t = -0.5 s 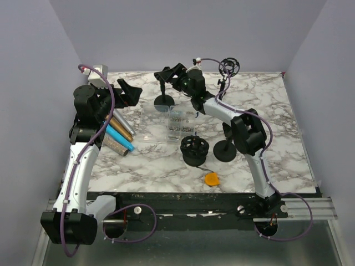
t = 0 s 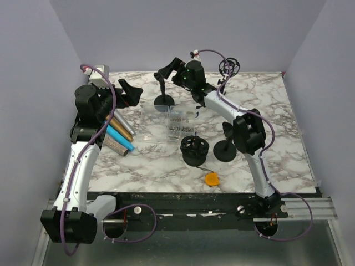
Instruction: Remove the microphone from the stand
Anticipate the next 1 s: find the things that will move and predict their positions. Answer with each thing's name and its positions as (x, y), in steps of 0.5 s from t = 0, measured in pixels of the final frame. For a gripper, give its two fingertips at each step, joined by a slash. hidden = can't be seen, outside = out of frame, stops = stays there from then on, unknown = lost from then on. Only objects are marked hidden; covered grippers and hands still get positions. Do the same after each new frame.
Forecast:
robot's left gripper: (125, 89)/(142, 89) (136, 91)/(153, 95) (124, 102)/(142, 115)
robot's right gripper: (160, 71)/(173, 77) (187, 72)/(204, 75) (251, 90)/(271, 94)

